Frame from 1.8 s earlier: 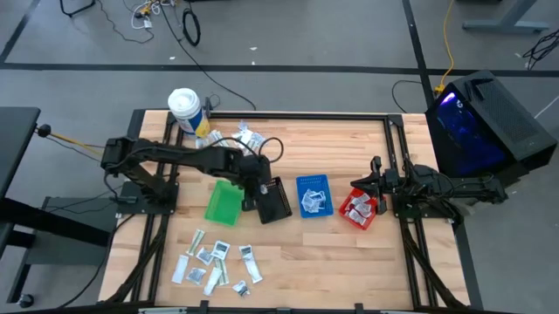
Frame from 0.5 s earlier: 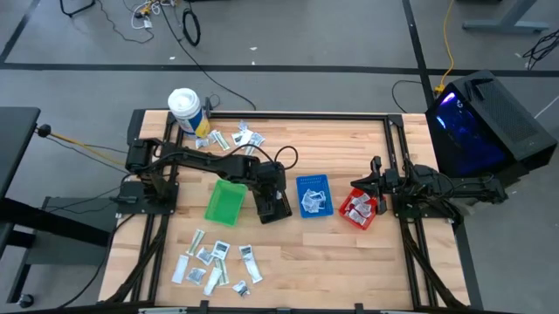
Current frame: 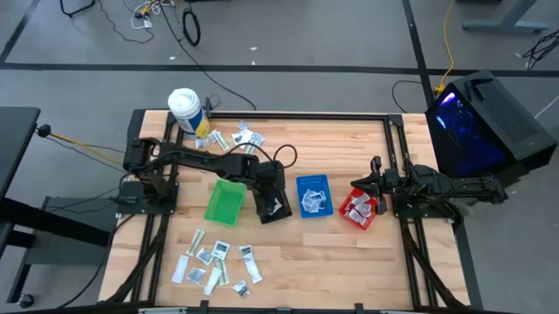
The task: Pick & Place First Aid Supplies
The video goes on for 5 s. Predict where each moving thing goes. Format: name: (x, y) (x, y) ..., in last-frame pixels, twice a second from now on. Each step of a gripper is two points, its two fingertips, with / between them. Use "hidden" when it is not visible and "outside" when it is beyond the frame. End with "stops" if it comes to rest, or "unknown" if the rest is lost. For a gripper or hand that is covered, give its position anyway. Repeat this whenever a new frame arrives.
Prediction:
green-striped bandage strip: hidden (245, 177) (245, 177) (245, 177) (245, 177) (245, 177) (245, 177) (243, 176) (242, 173) (239, 170) (229, 182)
robot's left gripper: (276, 187)/(276, 203) (261, 161)/(269, 174) (248, 154)/(258, 165) (246, 163)/(257, 172) (245, 165)/(256, 175) (244, 167)/(255, 177) (247, 169)/(253, 175) (248, 169)/(252, 174) (246, 165)/(250, 169) (242, 159)/(247, 164) (231, 172)/(236, 177)

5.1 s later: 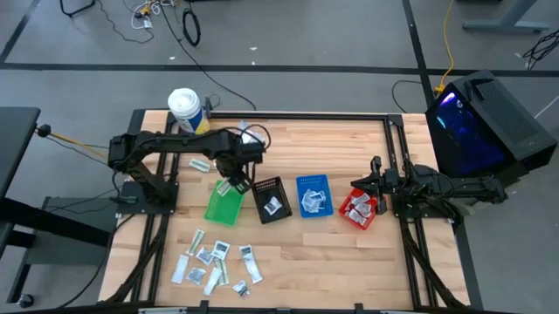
green-striped bandage strip: (227, 185) (226, 194) (223, 207) stops
robot's left gripper: (231, 175)/(236, 181) (233, 184)/(236, 190) (229, 197)/(233, 202) (226, 198)/(230, 204) (226, 195)/(232, 203) (231, 186)/(238, 198) (228, 159)/(236, 169) (224, 148)/(230, 158) (222, 146)/(230, 158) (219, 155)/(228, 167) (220, 155)/(228, 168)

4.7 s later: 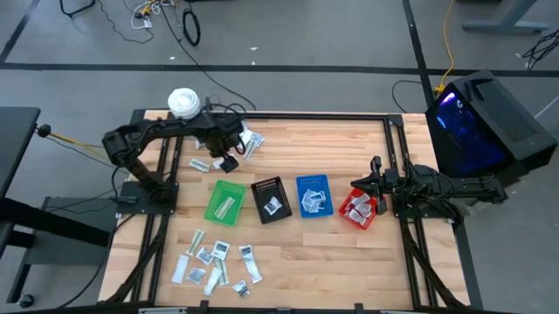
white bandage strip: (224, 160) (224, 160) (224, 160) (224, 161) (223, 161) (222, 161) (222, 157) (226, 162) (229, 177) (228, 194) (225, 203)
robot's left gripper: (221, 155)/(229, 167) (221, 154)/(229, 167) (222, 153)/(230, 166) (223, 155)/(230, 166) (224, 159)/(227, 164) (224, 159)/(226, 164) (222, 155)/(226, 159) (228, 153)/(231, 158) (231, 173)/(236, 178) (232, 191)/(236, 196) (226, 198)/(231, 203)

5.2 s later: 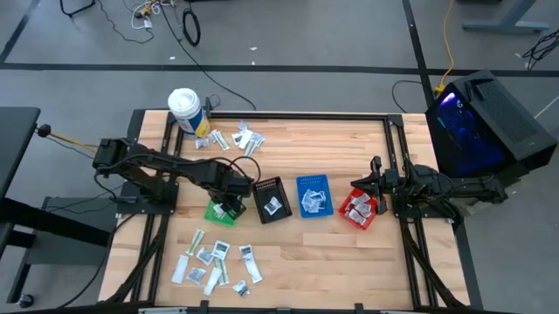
robot's left gripper: (225, 200)/(229, 205) (226, 202)/(231, 207) (228, 200)/(236, 208) (229, 191)/(239, 201) (236, 160)/(243, 170) (237, 140)/(247, 149) (240, 141)/(250, 148) (244, 148)/(255, 154) stops

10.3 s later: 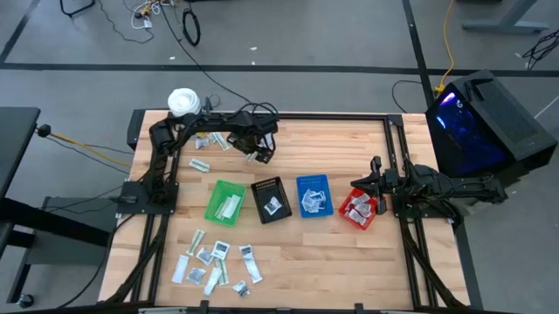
robot's left gripper: (247, 152)/(259, 159) (245, 152)/(257, 159) (247, 153)/(257, 159) (249, 155)/(256, 159) (249, 156)/(254, 159) (248, 158)/(253, 161) (251, 159)/(255, 162) (254, 161)/(258, 164) (256, 176)/(259, 180) (257, 184)/(259, 190) (256, 188)/(258, 193)

